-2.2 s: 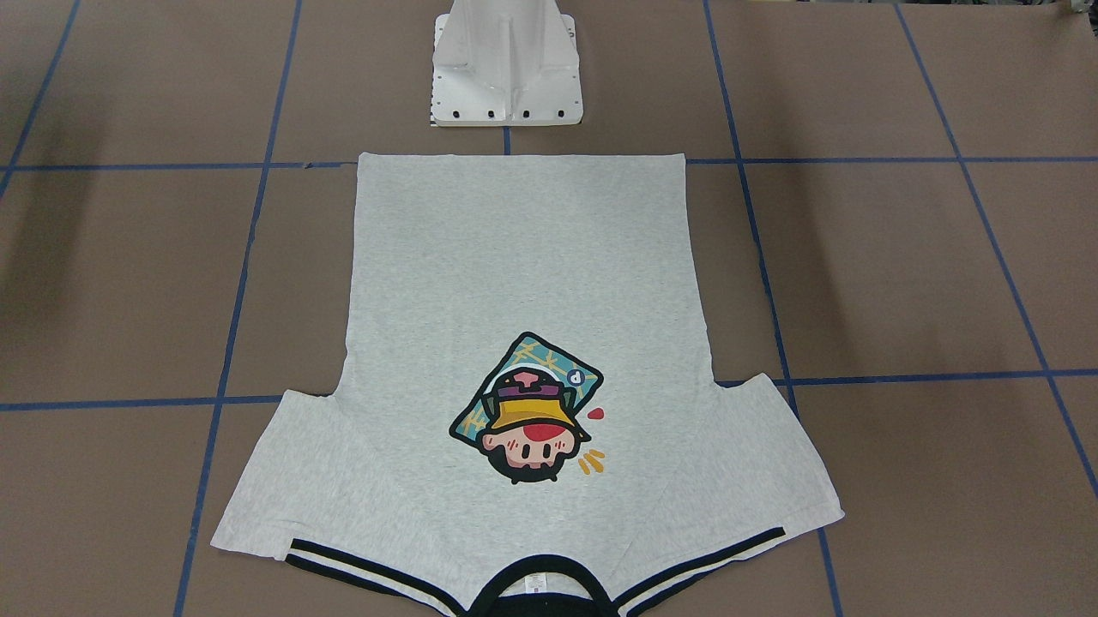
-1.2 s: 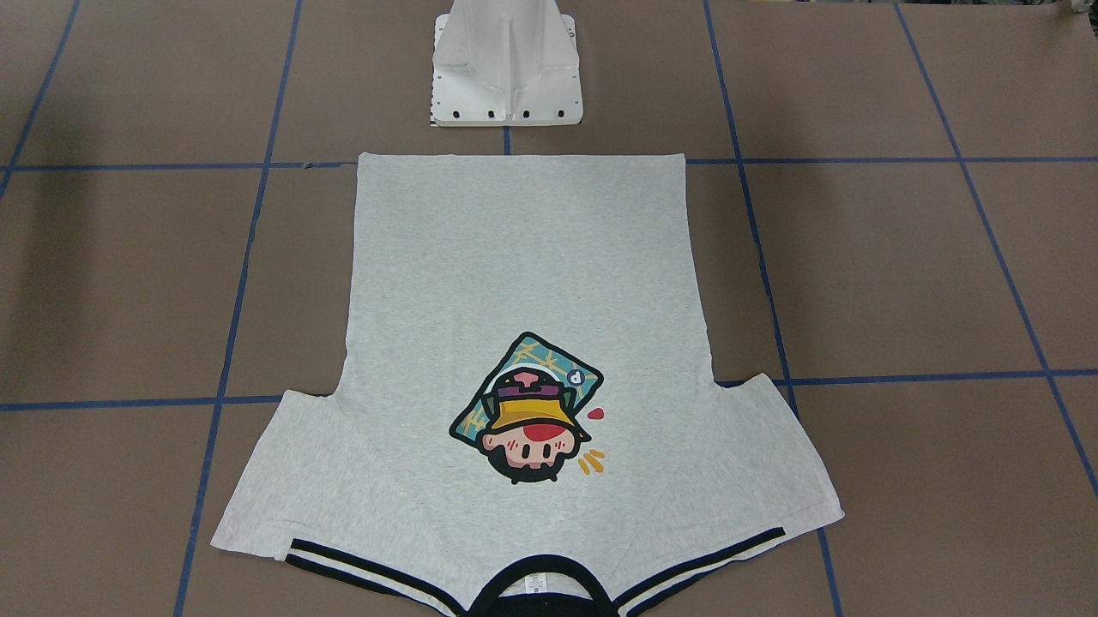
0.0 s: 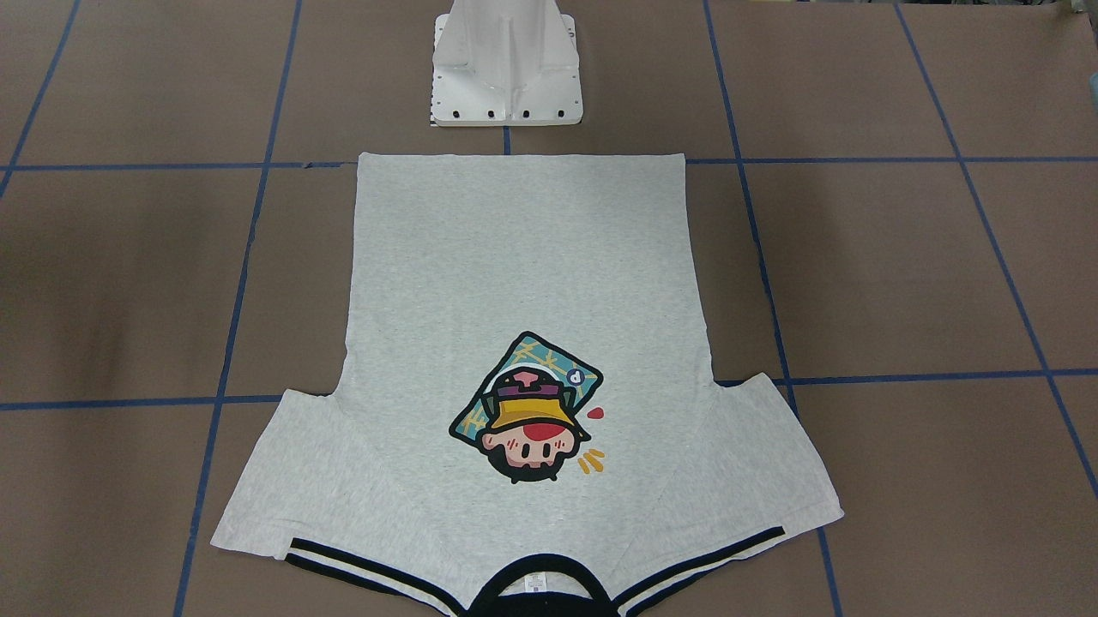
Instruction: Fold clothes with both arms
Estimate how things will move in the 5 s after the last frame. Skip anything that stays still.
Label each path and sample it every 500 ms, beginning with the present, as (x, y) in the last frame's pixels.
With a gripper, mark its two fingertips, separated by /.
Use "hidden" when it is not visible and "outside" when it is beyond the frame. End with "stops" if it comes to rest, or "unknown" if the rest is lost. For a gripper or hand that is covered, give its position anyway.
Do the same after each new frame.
robot's right gripper: outside (170, 543)/(103, 548) (254, 546)/(199, 548) (248, 543)/(199, 544) (248, 540)/(212, 540) (231, 539)/(230, 539) (231, 530)/(230, 530) (278, 524)/(277, 524) (324, 537)/(323, 537) (366, 548)/(363, 547) (402, 553)/(360, 544)

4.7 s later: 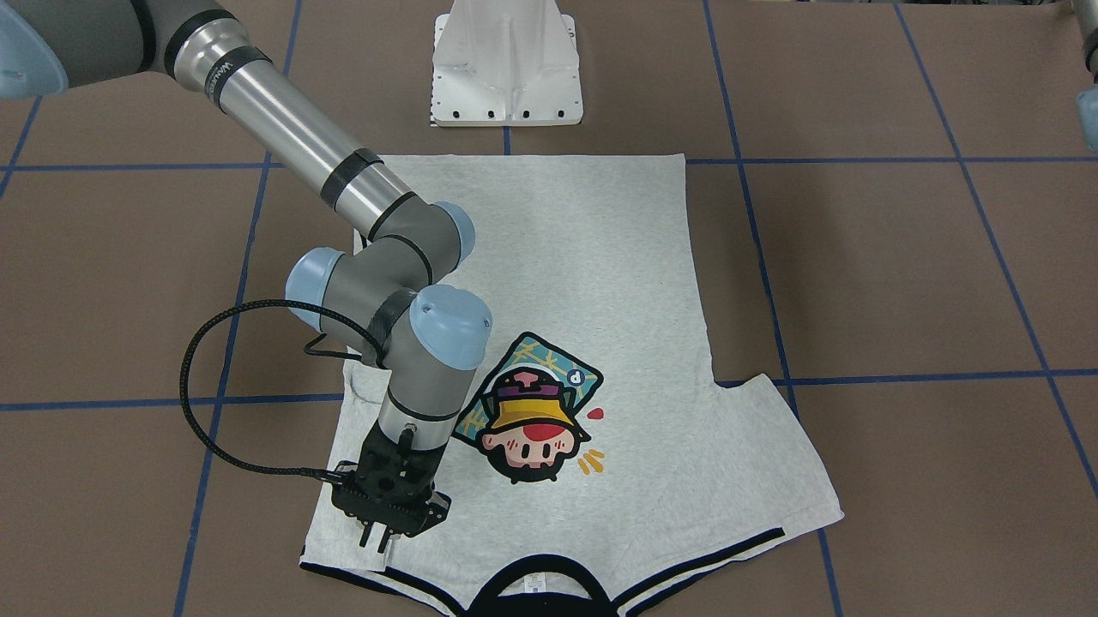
robot's left gripper: outside outside/(1069, 350) (993, 437)/(927, 418) (892, 491)/(851, 488) (848, 492)/(815, 493) (844, 492)/(813, 493) (837, 495)/(817, 496) stops
robot's right gripper: (379, 546)/(368, 542) (401, 550)/(327, 542) (248, 478)/(149, 487) (164, 432)/(67, 447) (155, 431)/(59, 446) stops

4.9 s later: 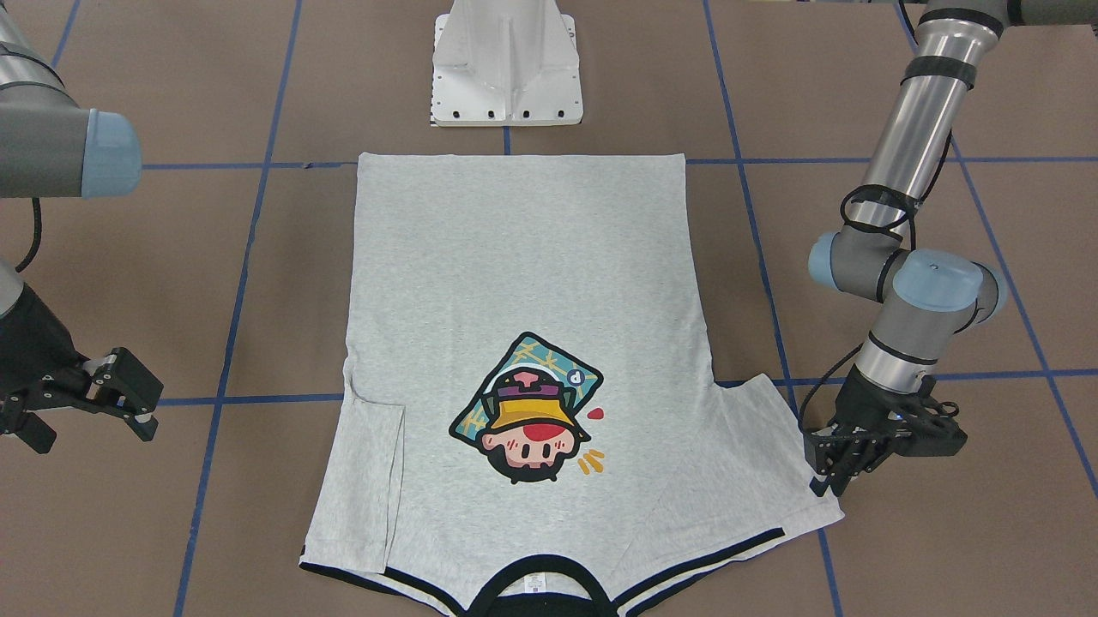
robot's left gripper: (832, 493)/(815, 493) (832, 494)/(819, 494) (826, 493)/(826, 493) (795, 494)/(795, 494) (686, 498)/(686, 498) (635, 503)/(629, 503) (663, 453)/(600, 447) (704, 322)/(638, 307) (697, 220)/(643, 208) (678, 171)/(641, 165) (684, 166)/(652, 163)
robot's right gripper: (150, 433)/(55, 445) (150, 433)/(55, 445) (149, 433)/(55, 444) (149, 433)/(55, 444) (148, 433)/(54, 444) (149, 432)/(55, 444) (168, 423)/(78, 430) (298, 295)/(229, 295) (364, 168)/(311, 166) (387, 134)/(339, 133) (389, 131)/(341, 130)

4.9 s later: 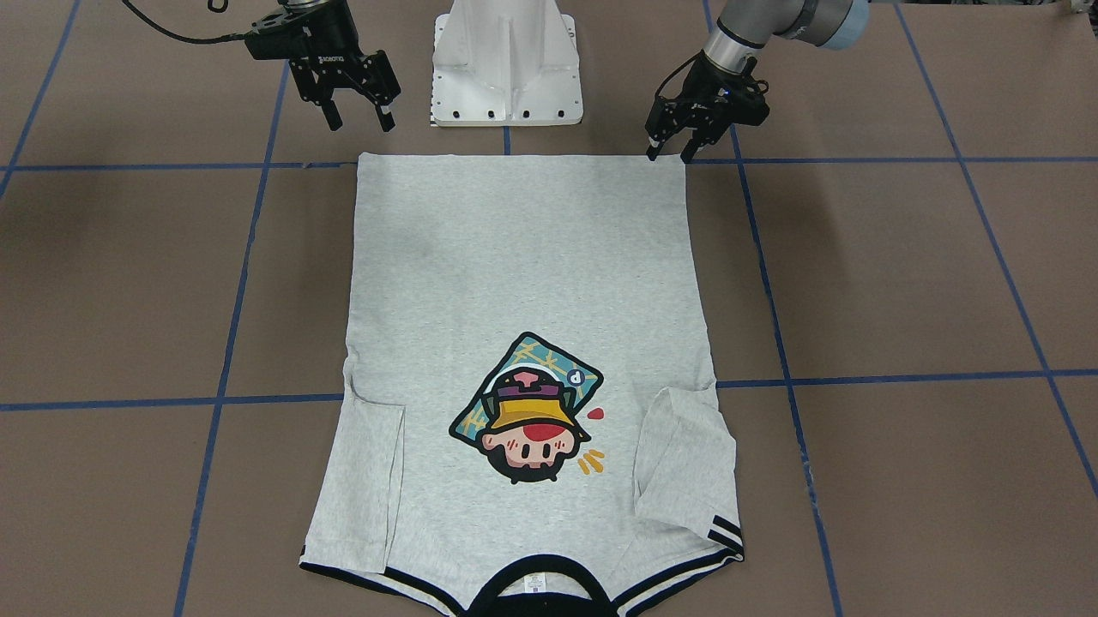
robot's left gripper: (682, 164)/(650, 161) (684, 166)/(653, 164) (682, 165)/(653, 163) (673, 168)/(658, 166) (663, 166)/(662, 166) (644, 150)/(643, 149) (638, 140)/(637, 139) stops
robot's right gripper: (389, 132)/(341, 131) (390, 131)/(342, 130) (390, 131)/(342, 131) (390, 132)/(342, 131) (389, 135)/(340, 134) (370, 143)/(331, 137) (365, 147)/(338, 139) (369, 149)/(343, 142) (378, 151)/(353, 144) (376, 162)/(351, 155) (376, 165)/(357, 160)

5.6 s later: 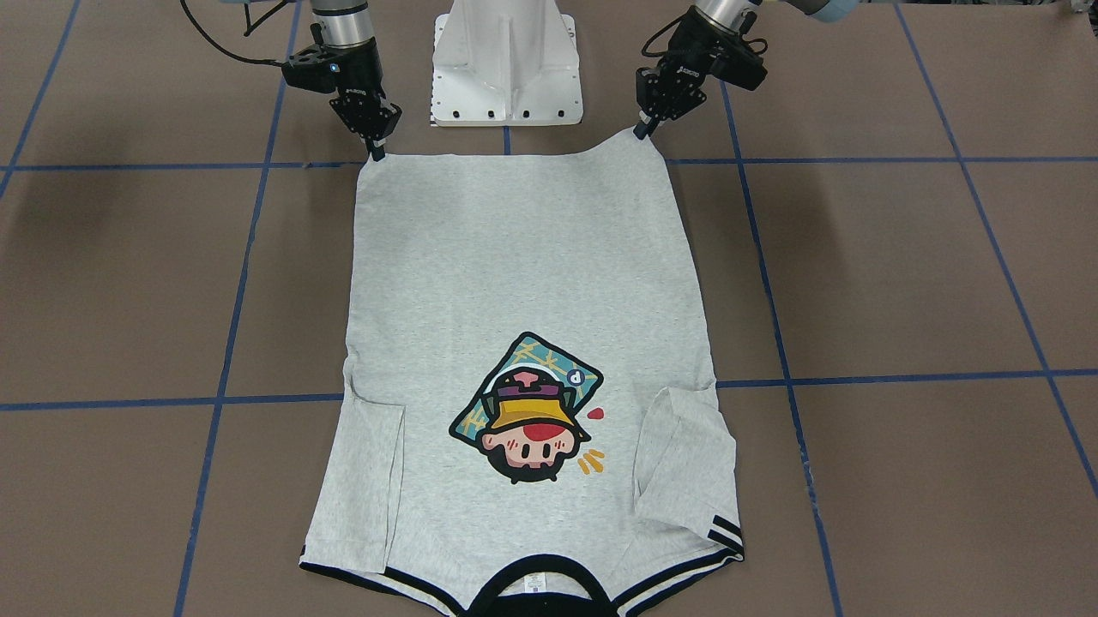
grey printed T-shirt: (525, 391) (514, 355) (510, 297) (511, 319) (513, 366) (517, 381) (522, 389) stops
robot's left gripper: (639, 140)/(638, 140) (647, 103)/(646, 102) (651, 51)/(650, 50) (649, 213)/(647, 213) (693, 334)/(691, 334) (693, 415)/(691, 415) (705, 443)/(703, 443) (710, 447)/(705, 447) (759, 443)/(700, 431) (763, 361)/(705, 341) (713, 311)/(666, 295)
robot's right gripper: (379, 161)/(378, 160) (357, 103)/(356, 103) (343, 43)/(342, 43) (346, 149)/(344, 148) (313, 295)/(311, 295) (328, 388)/(326, 388) (319, 436)/(318, 436) (321, 442)/(308, 437) (345, 444)/(286, 422) (350, 438)/(285, 417) (351, 435)/(286, 415)

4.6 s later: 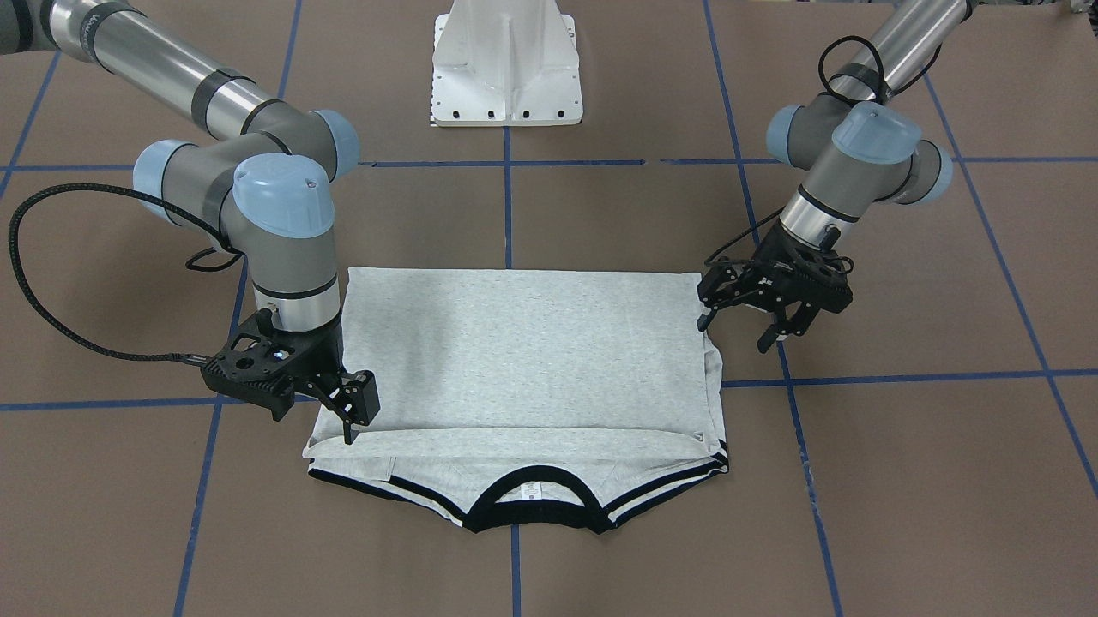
grey printed T-shirt: (522, 391) (522, 391) (522, 391) (530, 393) (547, 397) (564, 401) (611, 415) (674, 440) (681, 451) stops
robot's left gripper: (756, 350)/(700, 330) (709, 306)/(664, 291) (706, 292)/(680, 283) (701, 288)/(680, 280) (694, 284)/(677, 278) (696, 284)/(695, 284) (838, 384)/(838, 384) (898, 541)/(898, 541) (915, 559)/(888, 552) (931, 538)/(851, 515) (927, 533)/(848, 511)
robot's right gripper: (350, 438)/(285, 417) (352, 435)/(286, 415) (352, 434)/(286, 414) (351, 434)/(285, 414) (348, 434)/(282, 414) (346, 428)/(280, 409) (349, 425)/(283, 406) (364, 418)/(299, 399) (408, 424)/(344, 407) (525, 467)/(464, 445) (555, 462)/(499, 443)

